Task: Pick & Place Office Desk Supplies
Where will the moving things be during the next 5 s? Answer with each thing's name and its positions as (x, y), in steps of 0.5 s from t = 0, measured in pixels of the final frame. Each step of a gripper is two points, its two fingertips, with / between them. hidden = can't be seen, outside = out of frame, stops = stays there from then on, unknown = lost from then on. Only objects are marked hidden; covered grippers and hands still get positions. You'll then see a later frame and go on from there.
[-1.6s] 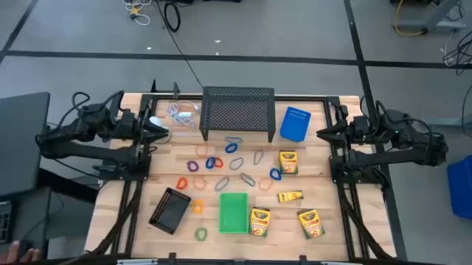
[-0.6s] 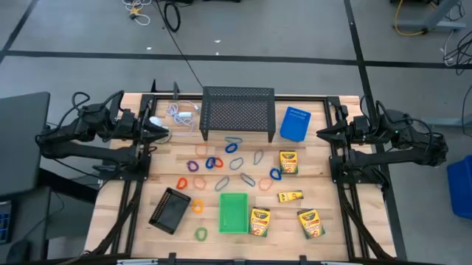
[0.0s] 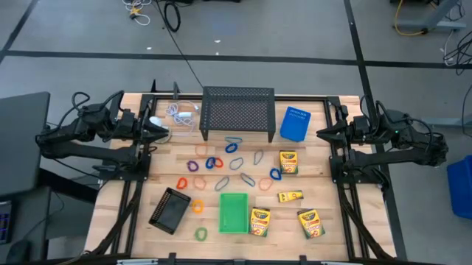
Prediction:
robot's left gripper: (171, 131)/(170, 134) (171, 131)/(170, 134) (171, 131)/(170, 134) (171, 131)/(170, 134) (171, 131)/(170, 134) (170, 131)/(170, 134) (170, 130)/(169, 133) (181, 124)/(182, 130) (191, 132)/(193, 145) (192, 140)/(192, 153) (193, 147)/(194, 160)
robot's right gripper: (315, 135)/(315, 132) (315, 135)/(315, 132) (315, 135)/(315, 132) (315, 135)/(315, 132) (315, 135)/(315, 132) (316, 134)/(315, 131) (315, 131)/(315, 128) (299, 137)/(300, 130) (283, 145)/(287, 133) (280, 155)/(283, 144) (274, 170)/(276, 159)

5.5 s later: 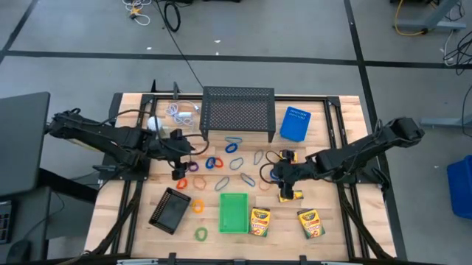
robot's left gripper: (195, 150)/(197, 164) (199, 158)/(200, 171) (201, 159)/(202, 173) (202, 166)/(200, 180) (202, 170)/(199, 184) stops
robot's right gripper: (271, 182)/(271, 172) (276, 175)/(277, 166) (276, 167)/(283, 159) (283, 165)/(293, 160) (289, 163)/(301, 158) (286, 158)/(299, 154) (284, 159)/(297, 155) (282, 160)/(294, 157) (280, 166)/(292, 161) (277, 165)/(286, 160) (276, 166)/(276, 166)

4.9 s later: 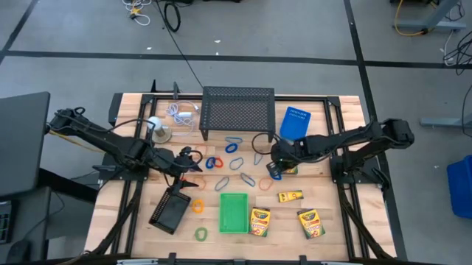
Crayola crayon box: (288, 162) (288, 162) (292, 158) (294, 157) (295, 156) (298, 154) (300, 153) (302, 152) stops
blue hair tie: (275, 174) (276, 174) (289, 174) (296, 173) hidden hidden hidden hidden hidden (293, 171) (293, 171)
robot's right gripper: (277, 166)/(277, 165) (276, 171)/(276, 171) (290, 174)/(290, 174) (301, 166)/(301, 166) (297, 168)/(297, 168) (285, 162)/(285, 162) (295, 163)/(295, 163) (309, 159)/(309, 159) (302, 159)/(302, 159) (285, 164)/(289, 161) (284, 160)/(291, 154)

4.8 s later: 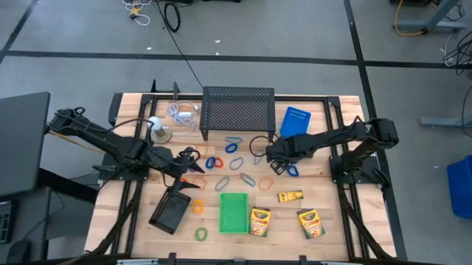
Crayola crayon box: (301, 149) (301, 149) (302, 149) (305, 149) (302, 150) (299, 151) (295, 153) (291, 155) hidden hidden hidden
robot's right gripper: (283, 162)/(291, 155) (285, 160)/(291, 155) (288, 160)/(294, 154) (294, 158)/(297, 155) (297, 154)/(297, 154) (294, 161)/(294, 161) (288, 156)/(288, 156) (292, 151)/(292, 151) (287, 150)/(287, 150) (283, 152)/(283, 152) (283, 154)/(283, 154)

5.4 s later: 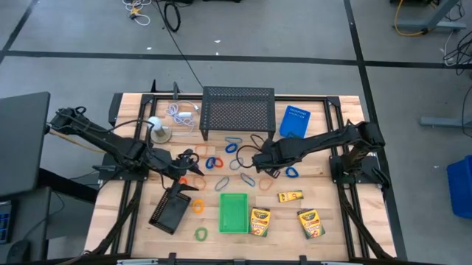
robot's right gripper: (281, 153)/(281, 153) (277, 157)/(277, 157) (276, 159)/(276, 159) (274, 159)/(275, 158) (271, 165)/(277, 157) (272, 162)/(280, 153) (284, 170)/(292, 163) (282, 167)/(289, 160) (281, 167)/(288, 159) (280, 169)/(287, 162) (277, 175)/(284, 166)

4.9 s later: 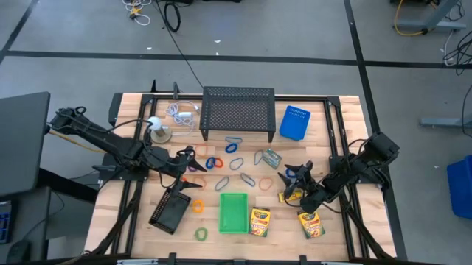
Crayola crayon box: (271, 158) (271, 158) (271, 158) (271, 158) (271, 158) (271, 158) (272, 158) (272, 159) (271, 160) (261, 166) (249, 177)
robot's left gripper: (207, 172)/(203, 187) (208, 170)/(204, 185) (208, 169)/(204, 185) (208, 169)/(205, 184) (208, 169)/(205, 184) (208, 169)/(205, 184) (208, 169)/(204, 184) (208, 169)/(204, 184) (209, 163)/(207, 178) (209, 158)/(208, 174) (204, 150)/(204, 167)
robot's right gripper: (278, 174)/(284, 166) (274, 177)/(282, 166) (274, 170)/(283, 160) (275, 167)/(285, 157) (274, 165)/(285, 156) (272, 164)/(281, 156) (270, 162)/(277, 155) (270, 161)/(273, 158) (268, 161)/(271, 158) (260, 168)/(262, 163) (248, 179)/(249, 174)

